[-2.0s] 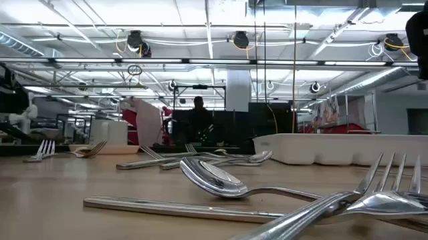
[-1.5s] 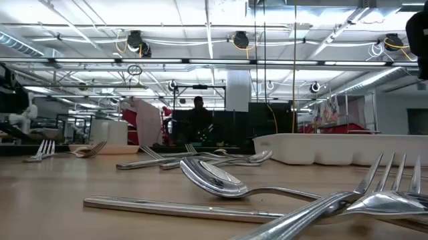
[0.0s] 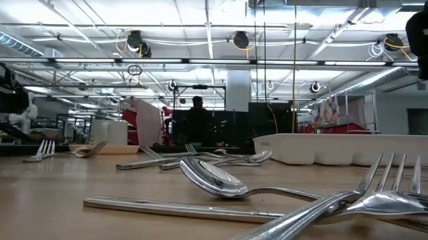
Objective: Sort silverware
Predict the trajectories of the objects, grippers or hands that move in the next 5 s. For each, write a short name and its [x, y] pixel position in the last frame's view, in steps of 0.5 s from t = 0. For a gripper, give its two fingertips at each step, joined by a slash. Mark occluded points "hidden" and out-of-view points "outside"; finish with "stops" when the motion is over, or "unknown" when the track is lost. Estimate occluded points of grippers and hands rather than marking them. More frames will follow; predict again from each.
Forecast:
robot's left gripper: outside outside outside outside outside outside outside outside outside outside [85, 57]/[87, 53]
robot's right gripper: outside outside outside outside outside outside outside outside [365, 45]/[363, 57] stops

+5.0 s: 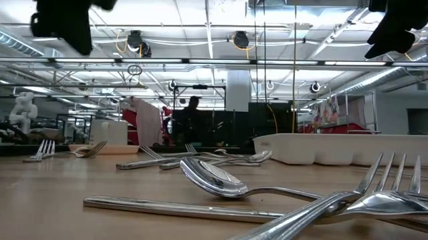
silver utensil: hidden hidden hidden hidden hidden hidden hidden hidden [185, 58] [229, 67] [273, 76]
robot's left gripper: [85, 57]/[87, 53] outside outside outside outside outside outside [3, 49]/[10, 44] [209, 48]/[212, 45] [241, 60]/[244, 57] [273, 69]/[275, 65]

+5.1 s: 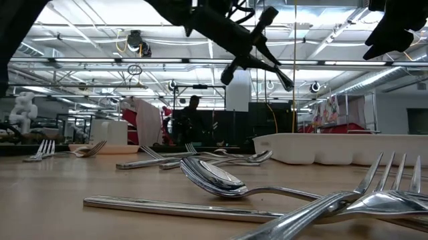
silver utensil: [282, 77] [292, 88] [289, 96] [288, 123] [282, 131] hidden hidden hidden hidden hidden hidden
robot's left gripper: [278, 68]/[280, 64] [289, 79]/[292, 76] [285, 83]/[288, 80] [285, 111]/[288, 109] [284, 133]/[288, 131] [281, 138]/[285, 136] [279, 140]/[289, 134] [303, 37]/[310, 24] outside outside outside
robot's right gripper: [365, 46]/[363, 59] [365, 46]/[363, 59] [365, 46]/[363, 59] [365, 46]/[363, 59] [365, 46]/[363, 59] [365, 46]/[363, 59] [365, 46]/[363, 59] [386, 60]/[373, 77] [422, 108]/[391, 119] outside outside/[410, 142]

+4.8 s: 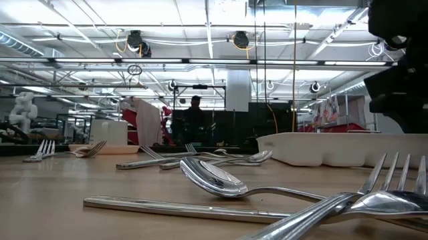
white cutlery tray: [352, 149] [352, 149] [354, 149] [350, 135] [350, 144] [350, 149] stops
robot's right gripper: outside/[425, 159] outside outside [386, 118]/[386, 118] [408, 119]/[407, 119] [419, 135]/[412, 131] outside/[414, 94] outside outside outside outside

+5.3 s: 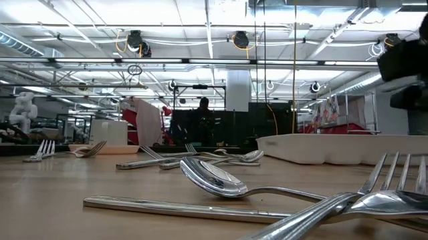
silver spoon: [419, 157] [366, 89] [345, 103] [326, 122] [318, 134] [316, 134] [335, 119] [342, 125] [344, 135] hidden hidden
robot's right gripper: outside [370, 91]/[370, 91] [344, 96]/[344, 96] [326, 123]/[326, 123] [321, 138]/[321, 138] [319, 138]/[319, 138] [334, 111]/[334, 111] [344, 130]/[344, 130] [351, 146]/[351, 146] [347, 149]/[344, 149] [333, 133]/[324, 131]

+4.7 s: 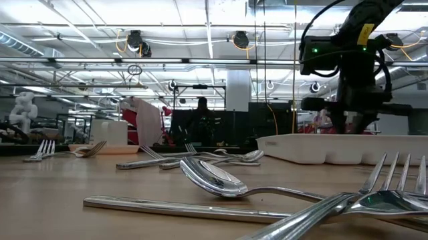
silver fork: [79, 152] [79, 152] [79, 152] [79, 152] [79, 152] [79, 152] [79, 152] [79, 152] [79, 152] [82, 150] [110, 133]
silver spoon: [66, 153] [66, 153] [66, 153] [66, 153] [66, 153] [66, 153] [66, 153] [66, 153] [66, 153] [68, 153] [88, 153]
robot's left gripper: outside outside outside outside outside [131, 83]/[135, 82] [106, 127]/[115, 128] [100, 135]/[110, 137] [93, 147]/[100, 150] [99, 146]/[100, 146] [127, 113]/[128, 113]
robot's right gripper: [349, 150]/[342, 149] [309, 100]/[303, 97] [376, 85]/[367, 93] outside/[413, 111] [339, 91]/[322, 98] [325, 33]/[316, 46] [332, 35]/[324, 48] [332, 36]/[324, 49] [333, 37]/[325, 49] stops

